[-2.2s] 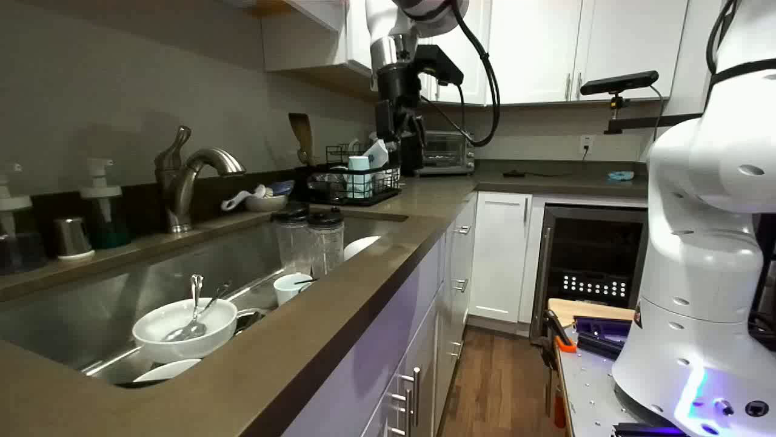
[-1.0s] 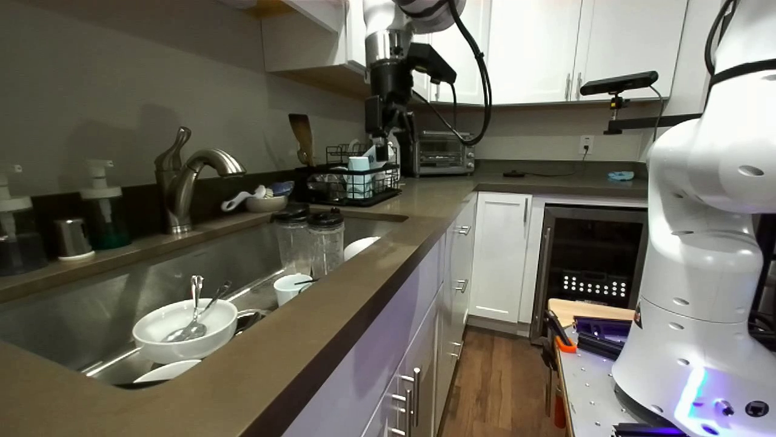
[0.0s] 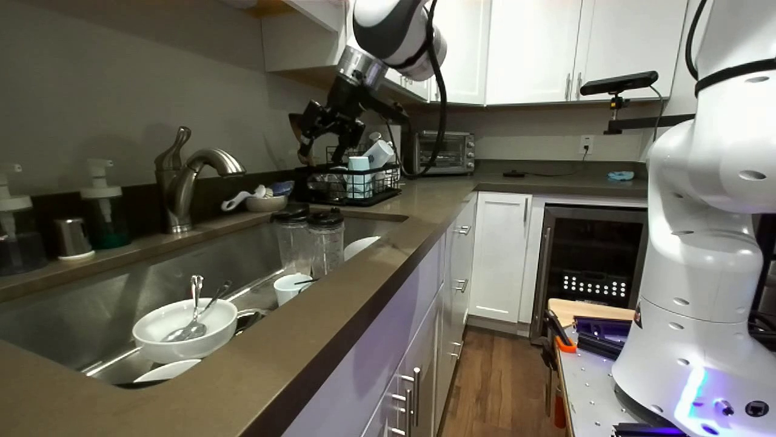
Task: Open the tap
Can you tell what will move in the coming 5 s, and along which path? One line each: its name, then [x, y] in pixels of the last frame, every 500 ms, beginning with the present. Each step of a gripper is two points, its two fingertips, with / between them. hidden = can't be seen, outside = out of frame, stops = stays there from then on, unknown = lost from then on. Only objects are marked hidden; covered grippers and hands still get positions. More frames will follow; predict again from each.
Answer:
gripper: [333, 163]/[303, 156] [316, 157]/[286, 151] [307, 125]/[280, 124] [256, 107]/[235, 107] [222, 124]/[217, 124] [199, 133]/[198, 133] [191, 133]/[190, 133] [191, 143]/[190, 143] [186, 146]/[185, 146] [185, 145]/[184, 145] [183, 132]/[182, 132]

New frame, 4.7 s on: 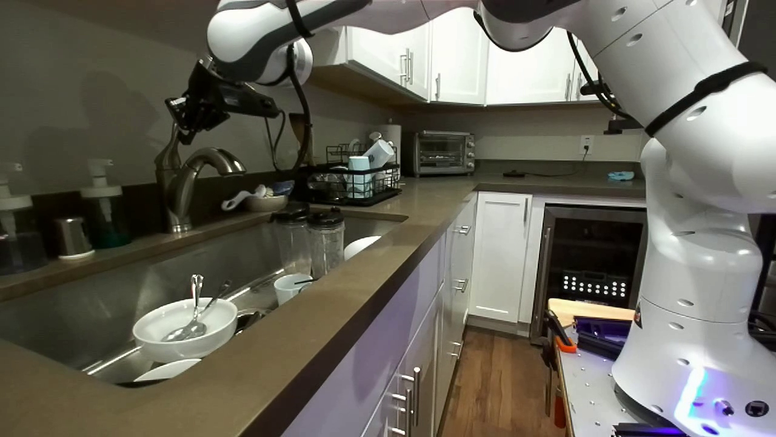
gripper: [184, 141]/[183, 141] [181, 116]/[180, 116] [175, 106]/[174, 105] [185, 114]/[185, 114] [200, 129]/[199, 129] [195, 134]/[194, 134] [185, 136]/[184, 136] [176, 133]/[175, 133] stops

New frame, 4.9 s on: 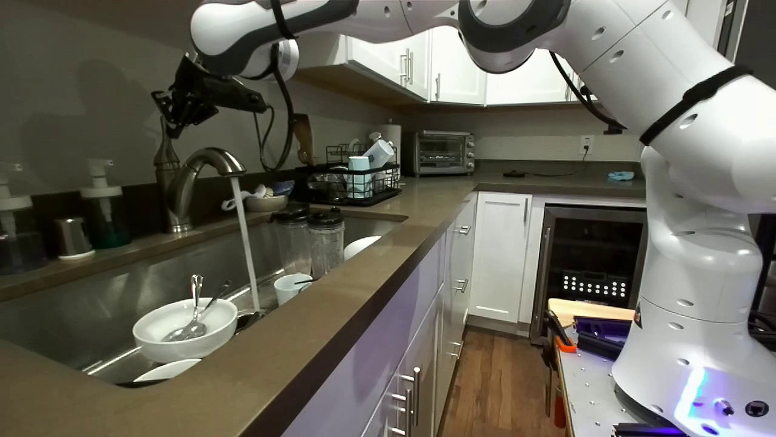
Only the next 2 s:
gripper: [172, 135]/[171, 135] [173, 135]/[172, 135] [173, 135]/[172, 135] [180, 134]/[179, 134] [205, 123]/[204, 123]

